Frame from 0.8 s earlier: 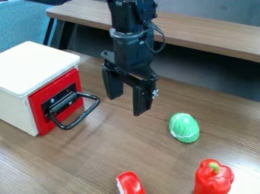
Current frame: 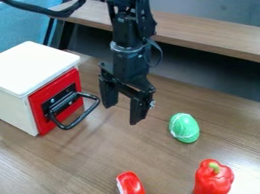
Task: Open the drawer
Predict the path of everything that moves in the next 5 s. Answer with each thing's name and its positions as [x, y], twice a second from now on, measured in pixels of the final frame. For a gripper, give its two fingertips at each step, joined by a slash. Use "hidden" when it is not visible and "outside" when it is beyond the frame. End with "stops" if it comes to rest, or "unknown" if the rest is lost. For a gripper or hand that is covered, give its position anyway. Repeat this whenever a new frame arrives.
red-fronted wooden drawer: [37, 92] [37, 92] [37, 92] [37, 92] [37, 92] [40, 93] [56, 100] [71, 106] [74, 107] stops
black robot gripper: [110, 106]/[136, 123] [94, 108]/[120, 124] [79, 109]/[104, 124] [66, 113]/[91, 127] [72, 120]/[95, 134] [81, 125]/[104, 137] [102, 133]/[124, 148] [119, 143]/[141, 159] [118, 132]/[141, 149] [115, 115]/[140, 134] [117, 105]/[142, 122]

